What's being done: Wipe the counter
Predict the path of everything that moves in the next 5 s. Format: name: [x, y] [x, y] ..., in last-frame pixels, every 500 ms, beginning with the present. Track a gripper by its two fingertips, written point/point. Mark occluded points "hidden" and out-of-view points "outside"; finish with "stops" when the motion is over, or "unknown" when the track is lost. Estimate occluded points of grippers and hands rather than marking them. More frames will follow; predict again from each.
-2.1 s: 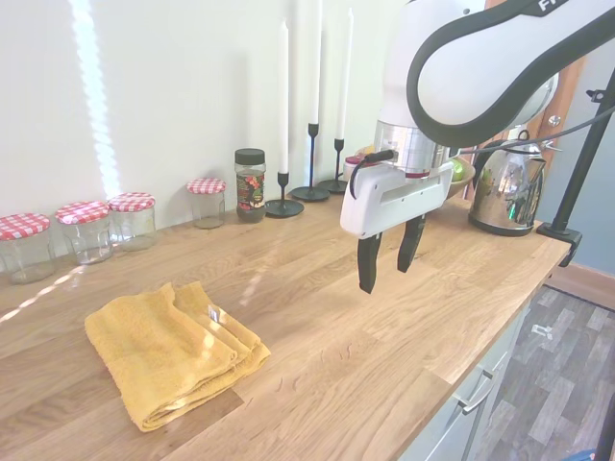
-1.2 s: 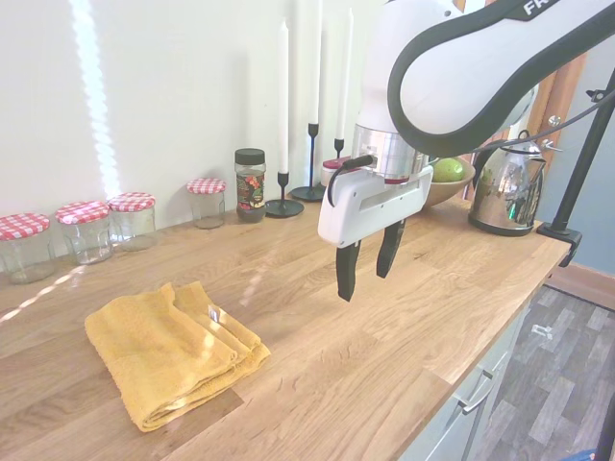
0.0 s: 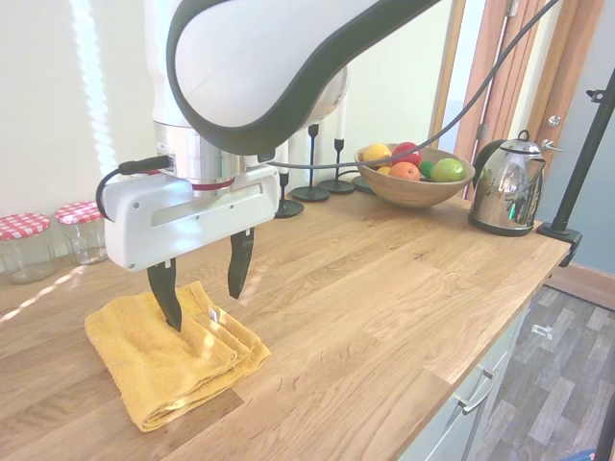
folded yellow towel: [173, 351] [173, 351] [173, 351] [173, 350] [175, 350] [177, 350] [188, 340] [200, 330] [219, 315] [254, 293] [293, 273]
robot gripper: [178, 330]/[234, 298] [126, 332]/[189, 298] [123, 333]/[183, 300] [130, 342]/[184, 311] [134, 340]/[176, 312] [138, 338]/[168, 312] [153, 328]/[176, 305] [167, 317]/[183, 299] [189, 302]/[200, 287] [225, 282]/[236, 269] [265, 263]/[277, 251]

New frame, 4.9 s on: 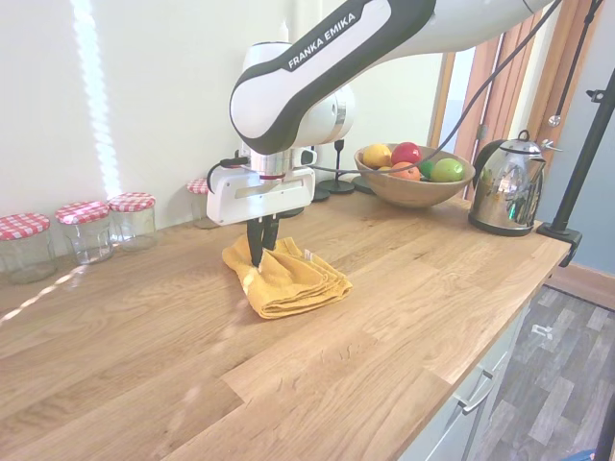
folded yellow towel: [284, 277] [324, 259] [351, 248] [378, 241] [392, 238] [386, 240] [357, 249] [324, 263] [293, 279] [249, 306] [209, 326]
robot gripper: [257, 267]/[268, 255] [298, 250]/[308, 238] [325, 239]/[336, 229] [351, 231]/[362, 221] [365, 230]/[376, 219] [359, 233]/[371, 223] [329, 242]/[340, 230] [296, 255]/[308, 243] [264, 272]/[277, 257] [217, 295]/[230, 280] [175, 315]/[188, 299]

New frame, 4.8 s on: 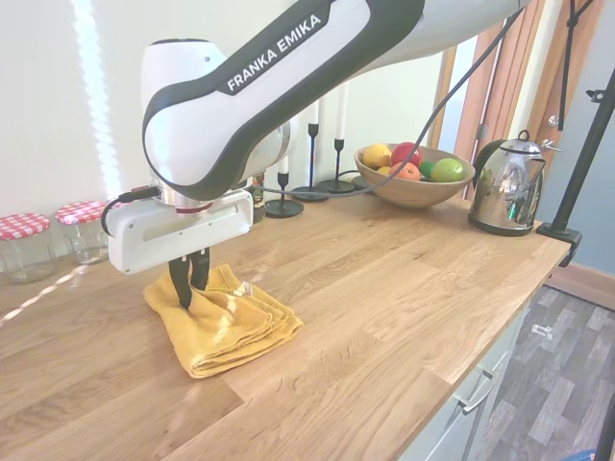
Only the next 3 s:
folded yellow towel: [220, 320] [192, 336] [175, 352] [173, 353] [164, 360] [148, 375] [146, 382]
robot gripper: [186, 309]/[199, 293] [159, 324]/[171, 307] [137, 337]/[151, 320] [135, 339]/[152, 320] [123, 349]/[160, 317] [103, 366]/[160, 325] [100, 376]/[162, 332]

